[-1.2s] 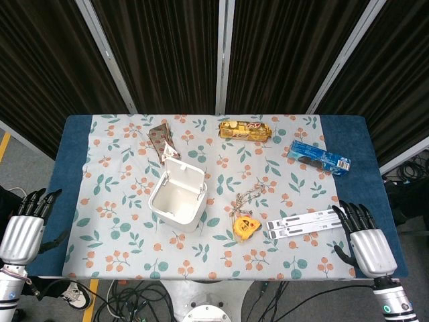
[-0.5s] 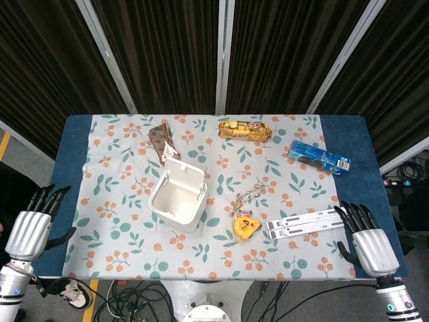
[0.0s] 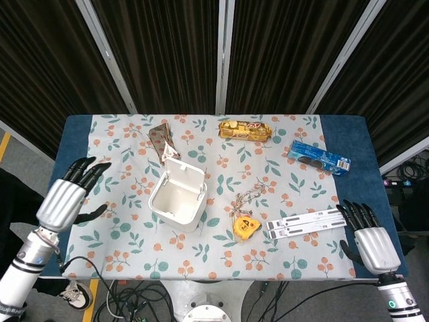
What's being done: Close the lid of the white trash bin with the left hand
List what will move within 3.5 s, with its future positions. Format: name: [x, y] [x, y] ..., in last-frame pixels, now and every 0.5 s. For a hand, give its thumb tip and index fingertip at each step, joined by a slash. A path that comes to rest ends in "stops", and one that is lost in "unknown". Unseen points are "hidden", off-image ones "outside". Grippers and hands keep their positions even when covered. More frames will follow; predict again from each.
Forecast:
white trash bin lid: [184, 174] [184, 174] [184, 177] [182, 185] [179, 193] stops
left robot hand: [107, 205]/[111, 164] [159, 180]/[176, 148] [166, 183]/[187, 158] [155, 202]/[178, 179] [147, 222]/[170, 200] [149, 228]/[172, 206] [152, 228]/[174, 207] [126, 210]/[142, 183]

